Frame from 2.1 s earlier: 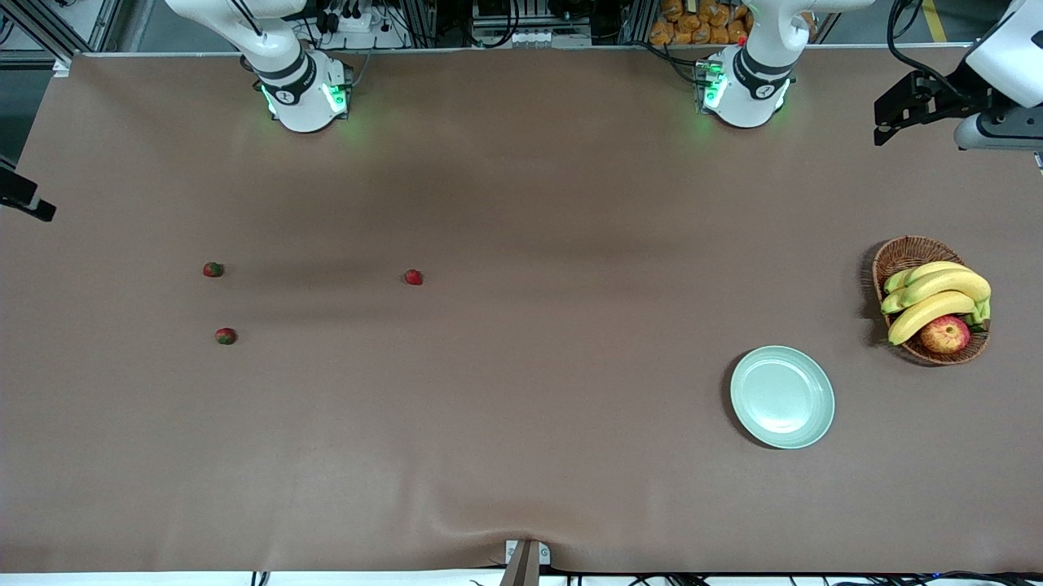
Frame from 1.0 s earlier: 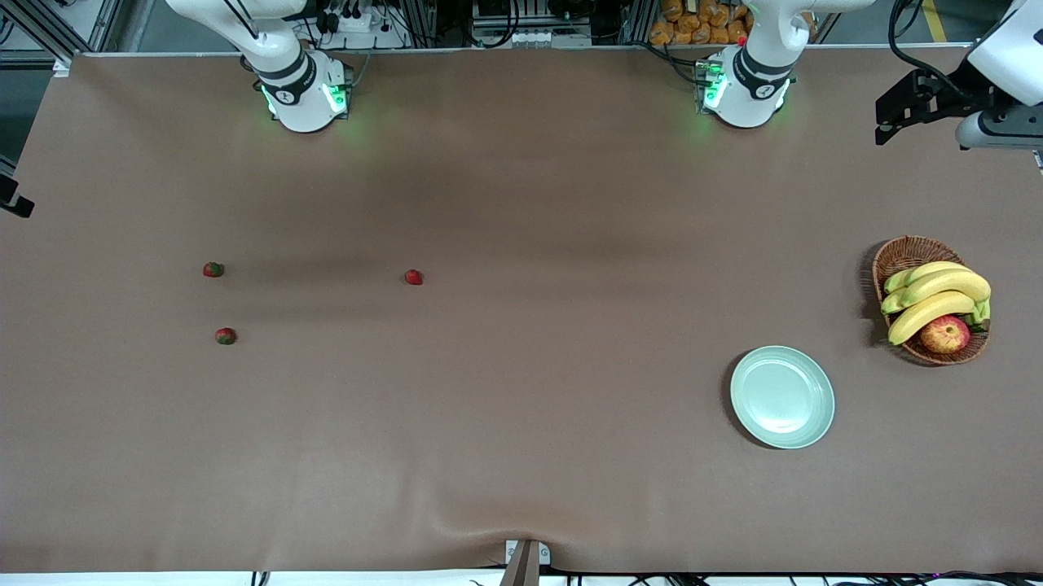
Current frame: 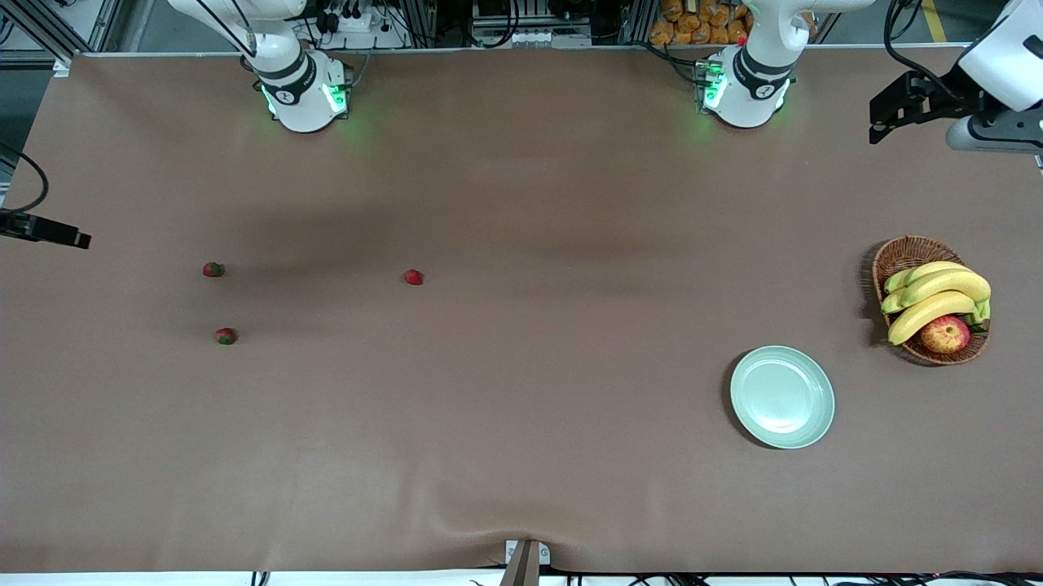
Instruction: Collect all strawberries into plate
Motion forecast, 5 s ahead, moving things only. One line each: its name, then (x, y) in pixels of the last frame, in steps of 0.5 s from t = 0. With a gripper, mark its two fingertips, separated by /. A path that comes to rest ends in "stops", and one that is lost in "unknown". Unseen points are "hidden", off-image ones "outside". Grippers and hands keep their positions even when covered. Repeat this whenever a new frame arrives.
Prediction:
dark red strawberry: (214, 270) (214, 270) (214, 270) (214, 270) (214, 270) (214, 270) (214, 270) (214, 270) (219, 273) (232, 282) (316, 283)
robot's left gripper: (873, 140)/(949, 144) (833, 149)/(902, 158) (813, 152)/(880, 163) (800, 150)/(866, 162) (790, 149)/(856, 162) (791, 149)/(857, 162) (792, 149)/(858, 162) (794, 157)/(861, 170) (798, 163)/(865, 176) (797, 164)/(865, 176) (789, 177)/(856, 186)
robot's right gripper: (31, 232)/(86, 242) (74, 249)/(125, 254) (120, 253)/(165, 257) (147, 254)/(189, 256) (156, 267)/(196, 267) (171, 268)/(205, 268) (196, 269)/(223, 269) (203, 270)/(217, 270) (205, 275)/(220, 275) (216, 279)/(231, 281) (305, 277)/(320, 284)

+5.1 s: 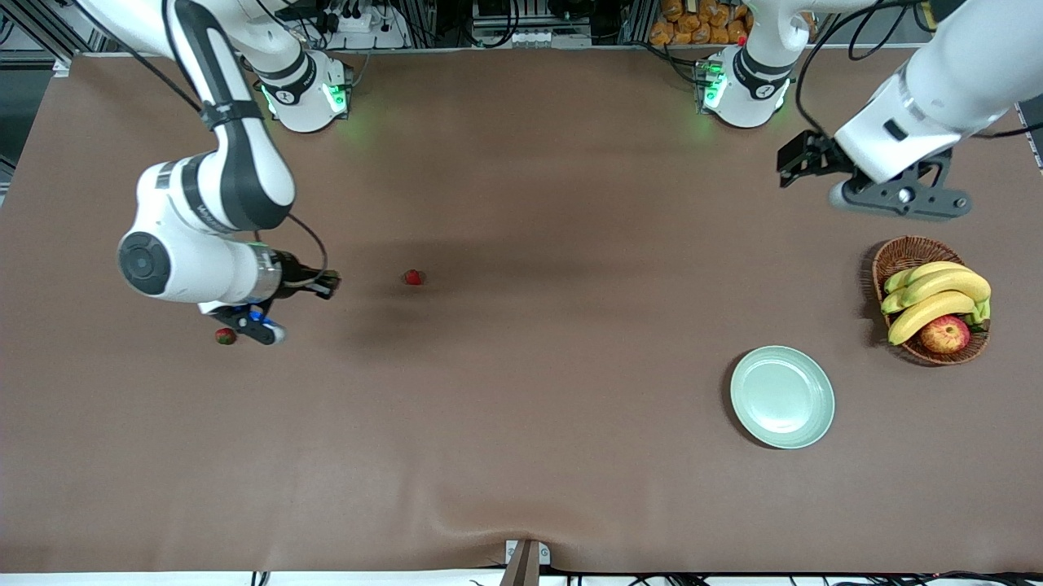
dark red strawberry: (328, 283) (414, 276) (485, 277) (509, 285) (512, 288) (512, 288) (512, 288) (512, 288) hidden hidden hidden
robot's left gripper: (785, 182)/(851, 190) (738, 224)/(798, 229) (694, 255)/(751, 257) (672, 276)/(727, 277) (652, 291)/(705, 294) (634, 290)/(686, 294) (612, 299)/(663, 300) (545, 293)/(593, 288) (501, 288)/(545, 284) (490, 290)/(532, 289) (492, 291)/(533, 291)
robot's right gripper: (318, 276)/(332, 282) (414, 265)/(427, 274) (491, 269)/(503, 279) (513, 277)/(523, 286) (511, 273)/(527, 287) (499, 267)/(530, 294) (446, 290)/(479, 322) (355, 303)/(391, 333) (269, 317)/(313, 337) (190, 330)/(237, 338) (170, 338)/(216, 343)

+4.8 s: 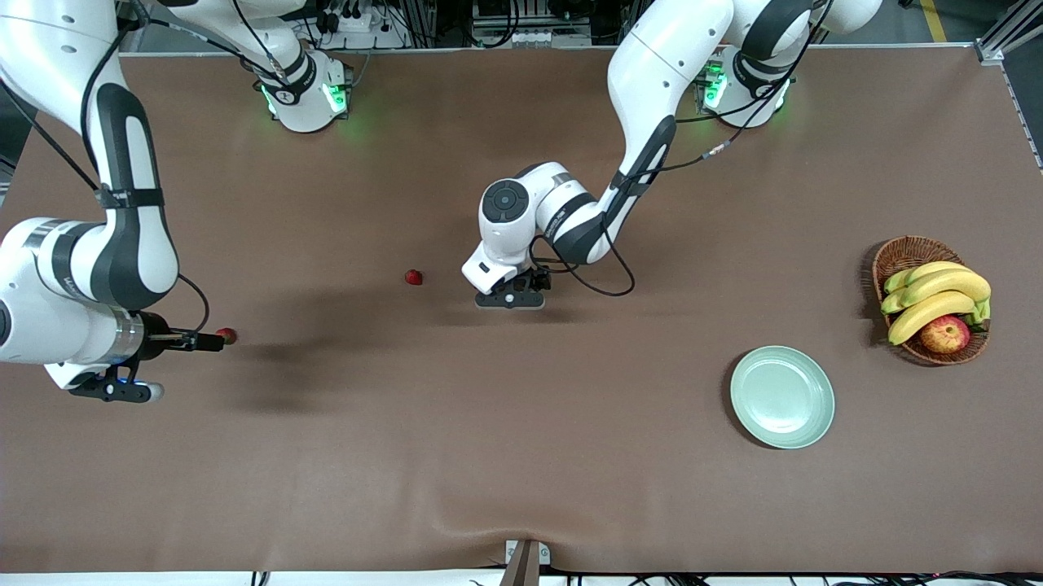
dark red strawberry: (225, 337) (225, 337) (225, 337) (225, 337) hidden hidden hidden (283, 322) (353, 310) (417, 296) hidden
robot's left gripper: (491, 291)/(532, 291) (492, 289)/(530, 290) (494, 288)/(522, 289) (502, 290)/(515, 290) (517, 307)/(532, 305) (617, 334)/(633, 327) (720, 361)/(733, 351) (794, 374)/(804, 363) (783, 373)/(796, 365) (782, 382)/(797, 380) (784, 389)/(802, 389)
robot's right gripper: (172, 338)/(219, 343) (179, 339)/(223, 343) (187, 337)/(224, 339) (202, 334)/(229, 335) (214, 336)/(228, 337) (210, 337)/(224, 337) (224, 331)/(239, 333) (277, 319)/(292, 324) (350, 304)/(364, 312) (413, 292)/(426, 301) (466, 297)/(477, 306)

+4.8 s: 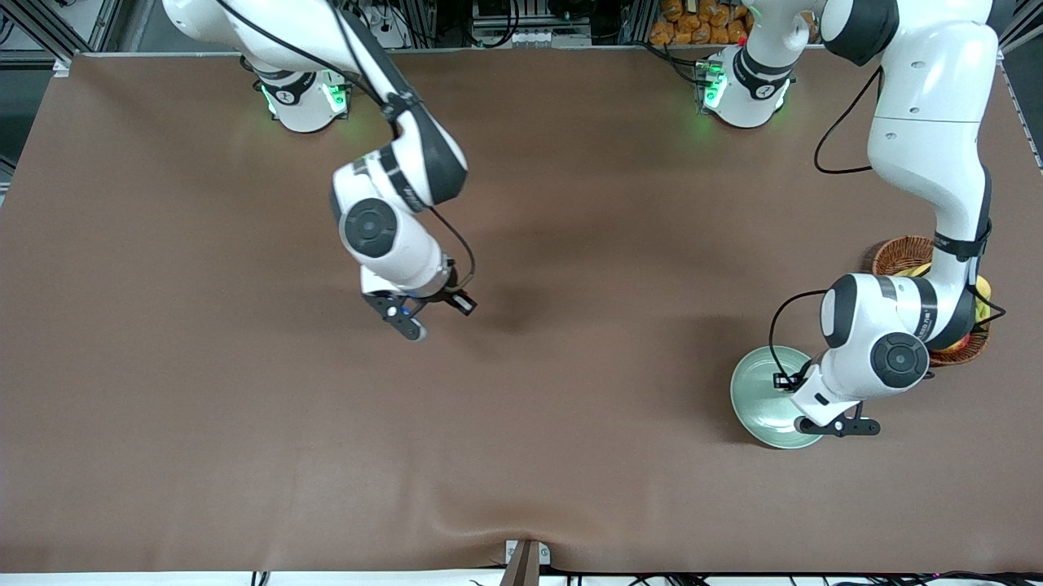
robot's left gripper: (786, 387)/(802, 387) (785, 394)/(824, 398) (745, 361)/(796, 371) (649, 319)/(699, 327) (651, 321)/(701, 327) (690, 335)/(740, 342) (602, 306)/(651, 309) (570, 300)/(617, 302) (511, 289)/(556, 288) (488, 308)/(531, 309) (475, 309)/(517, 312)
robot's right gripper: (453, 294)/(465, 304) (485, 297)/(496, 306) (491, 291)/(502, 300) (491, 291)/(503, 301) (478, 282)/(508, 306) (434, 276)/(469, 305) (389, 283)/(425, 307) (375, 277)/(411, 297) (394, 274)/(419, 287) (398, 271)/(419, 281) (405, 272)/(417, 277)

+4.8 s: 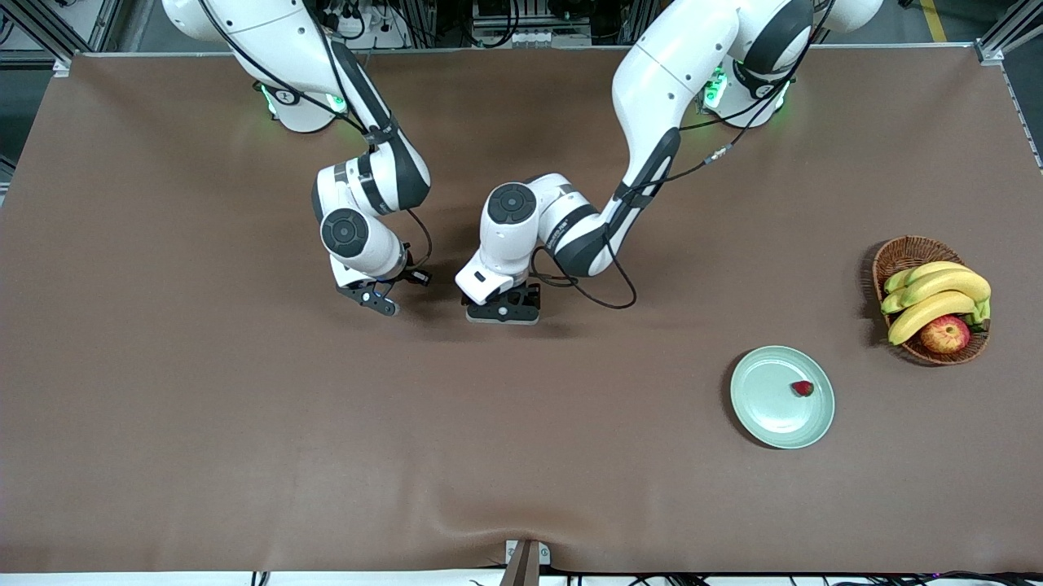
robot's left gripper: (477, 311)/(519, 313) (474, 307)/(516, 311) (475, 303)/(516, 307) (483, 302)/(517, 306) (496, 304)/(510, 306) (514, 315)/(529, 315) (641, 354)/(657, 347) (742, 368)/(756, 361) (773, 390)/(789, 385) (762, 400)/(782, 395) (738, 398)/(783, 387)
robot's right gripper: (404, 271)/(417, 277) (405, 274)/(416, 280) (397, 279)/(409, 285) (393, 277)/(405, 283) (392, 277)/(404, 283) (390, 281)/(402, 288) (410, 283)/(421, 291) (471, 283)/(481, 292) (510, 286)/(520, 294) (509, 284)/(519, 293) (501, 278)/(526, 300)

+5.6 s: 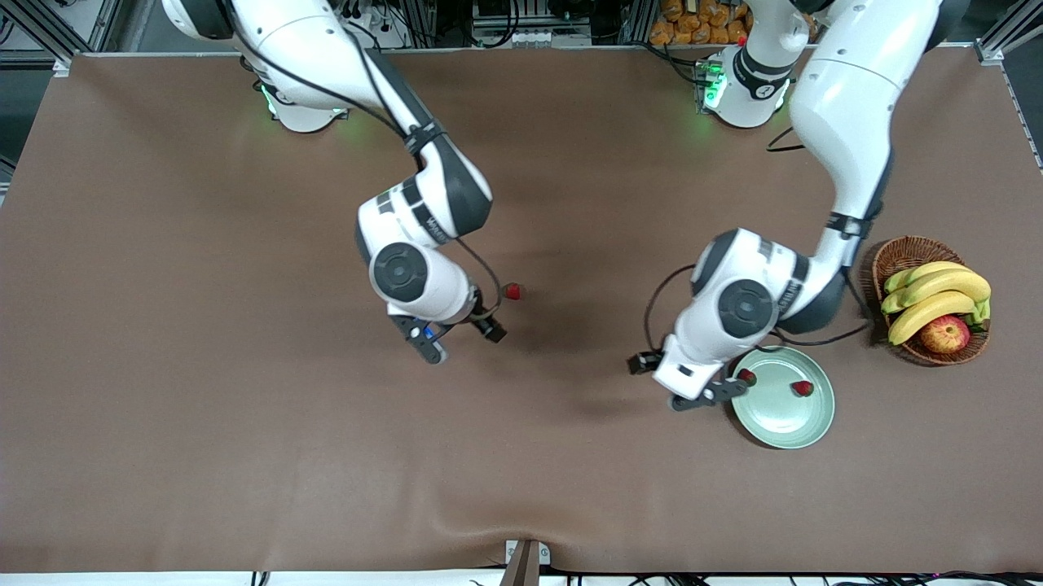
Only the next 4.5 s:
robot's left gripper: (641, 370)/(685, 359) (552, 329)/(592, 311) (495, 302)/(534, 285) (491, 296)/(528, 281) (498, 295)/(522, 285) (504, 294)/(516, 288) (541, 342)/(553, 334) (707, 396)/(716, 383) (761, 391)/(770, 380) (765, 393)/(781, 377)
robot's right gripper: (466, 293)/(497, 326) (406, 324)/(440, 357) (313, 323)/(351, 355) (215, 308)/(258, 334) (112, 253)/(169, 264) (67, 219)/(128, 228) (50, 200)/(110, 210) (25, 210)/(89, 220) (33, 212)/(100, 221) (33, 212)/(100, 220)

